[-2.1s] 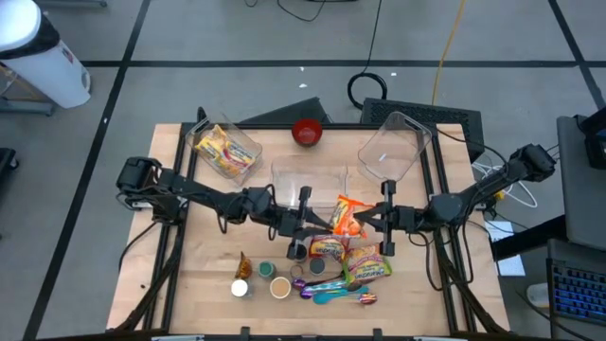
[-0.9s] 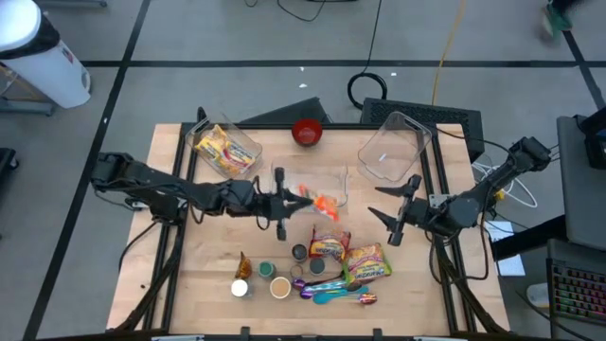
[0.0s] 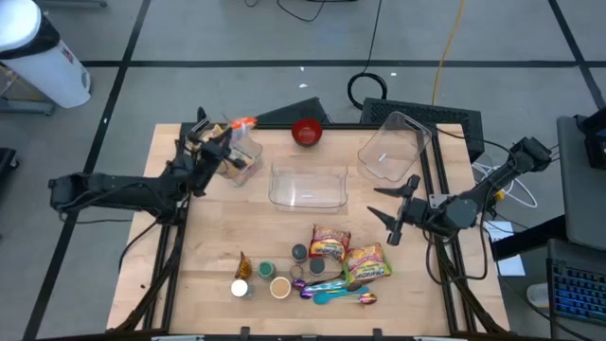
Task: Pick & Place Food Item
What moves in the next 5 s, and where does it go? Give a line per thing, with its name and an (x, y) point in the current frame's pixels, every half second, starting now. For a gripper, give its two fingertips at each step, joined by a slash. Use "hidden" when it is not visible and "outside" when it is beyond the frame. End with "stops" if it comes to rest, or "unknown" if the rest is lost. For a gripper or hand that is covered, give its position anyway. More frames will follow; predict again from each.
orange noodle packet: (239, 130) (232, 127) (223, 125) (224, 135) stops
robot's left gripper: (232, 127)/(232, 127) (220, 119)/(220, 119) (218, 122)/(218, 122) (230, 140)/(230, 141) (225, 142)/(236, 148) (230, 136)/(241, 143) (239, 139)/(242, 150) (241, 145)/(241, 160) (241, 144)/(241, 158) (247, 167)/(246, 189) (263, 180)/(261, 202)
robot's right gripper: (367, 205)/(374, 189) (366, 202)/(373, 186) (366, 202)/(373, 186) (366, 202)/(373, 187) (366, 202)/(373, 187) (366, 203)/(372, 188) (362, 214)/(366, 199) (361, 231)/(359, 216) (361, 239)/(358, 223) stops

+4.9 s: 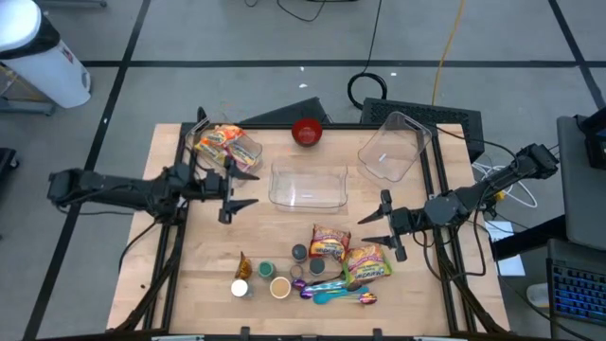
green noodle packet: (366, 263) (366, 263) (366, 263) (366, 263) (366, 264) (367, 266) (373, 270) (381, 266) stops
robot's right gripper: (361, 238)/(358, 223) (372, 246)/(370, 233) (390, 260)/(394, 253) (387, 265)/(390, 261) (388, 266)/(389, 264) (385, 267)/(385, 267) (382, 267)/(382, 267) (379, 256)/(379, 256) (374, 280)/(369, 271) (371, 289)/(364, 273) (383, 291)/(377, 278)

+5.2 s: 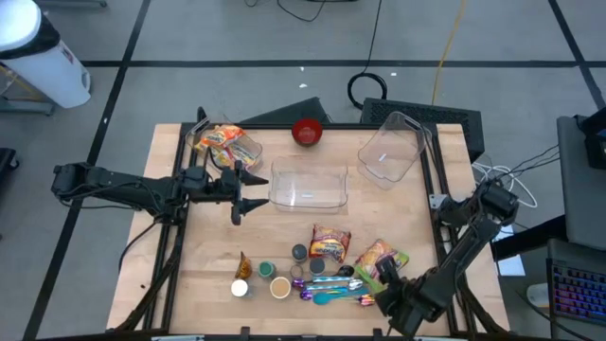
green noodle packet: (382, 264) (381, 261) (378, 270) (363, 236) (347, 203) (346, 197) (345, 193) (346, 198) stops
robot's left gripper: (269, 182)/(270, 200) (270, 185)/(269, 203) (270, 184)/(269, 203) (270, 184)/(269, 203) (267, 172)/(269, 191) (276, 155)/(281, 175) (313, 169)/(314, 190) (324, 185)/(321, 207) stops
robot's right gripper: (386, 288)/(381, 277) (382, 276)/(381, 273) (384, 266)/(384, 266) (380, 212)/(380, 212) (355, 186)/(355, 186) (350, 185)/(350, 185) (351, 184)/(351, 184) (351, 185)/(351, 185) (347, 193)/(347, 193) (350, 189)/(350, 189) (345, 187)/(345, 187)

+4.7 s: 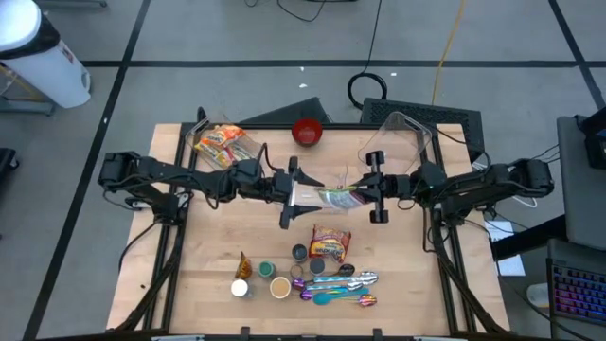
green noodle packet: (343, 197) (342, 198) (341, 199) (342, 199) (322, 197) (288, 164) (243, 144) (231, 139) (237, 147) stops
robot's left gripper: (324, 185)/(321, 207) (323, 188)/(322, 202) (324, 189)/(323, 201) (324, 195)/(324, 195) (311, 188)/(311, 188) (274, 158)/(274, 158) (225, 135)/(225, 135) (235, 143)/(235, 143) (244, 152)/(244, 153) (240, 159)/(240, 159) (234, 164)/(237, 167)
robot's right gripper: (348, 186)/(348, 186) (346, 187)/(346, 187) (347, 186)/(347, 186) (346, 187)/(346, 187) (353, 184)/(351, 170) stops

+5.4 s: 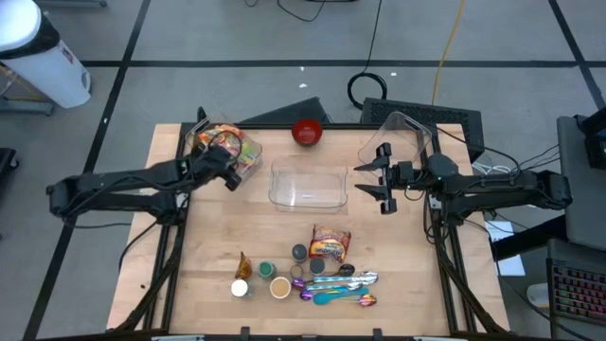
robot's left gripper: (227, 153)/(237, 162) (228, 146)/(239, 156) (223, 151)/(234, 158) (226, 151)/(237, 159) (245, 145)/(252, 156) (250, 173)/(252, 187) (250, 185)/(253, 201) (250, 187)/(252, 204) stops
robot's right gripper: (355, 182)/(354, 168) (355, 183)/(354, 168) (355, 182)/(354, 167) (355, 182)/(355, 167) (363, 214)/(357, 200) (359, 252)/(355, 237) (356, 242)/(356, 230) (352, 240)/(353, 229) (347, 239)/(348, 229) (349, 240)/(349, 234) (348, 234)/(348, 234)

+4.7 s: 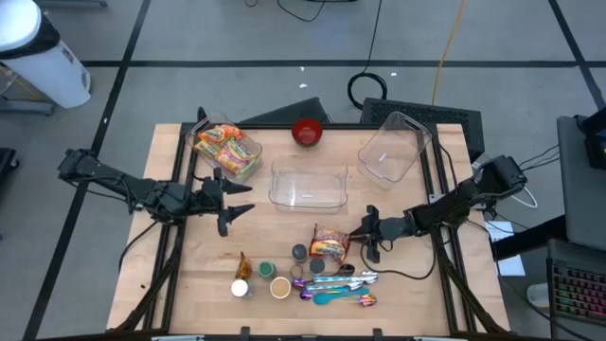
red noodle packet: (329, 244) (329, 244) (347, 238) (344, 225) (341, 211) (340, 200) (342, 191) (340, 189) (336, 191) (331, 193) (330, 194)
robot's left gripper: (253, 189)/(255, 205) (253, 189)/(255, 205) (253, 189)/(255, 205) (264, 191)/(266, 207) (281, 187)/(285, 202) (308, 204)/(310, 222) (324, 206)/(329, 225) (325, 203)/(331, 221) (318, 192)/(327, 209) stops
robot's right gripper: (349, 238)/(349, 235) (347, 233)/(347, 233) (350, 223)/(350, 223) (352, 214)/(352, 214) (349, 205)/(349, 205) (350, 189)/(350, 189) (353, 180)/(353, 180) (343, 175)/(343, 175) (336, 177)/(336, 177) (336, 183)/(336, 183) (336, 184)/(336, 184)

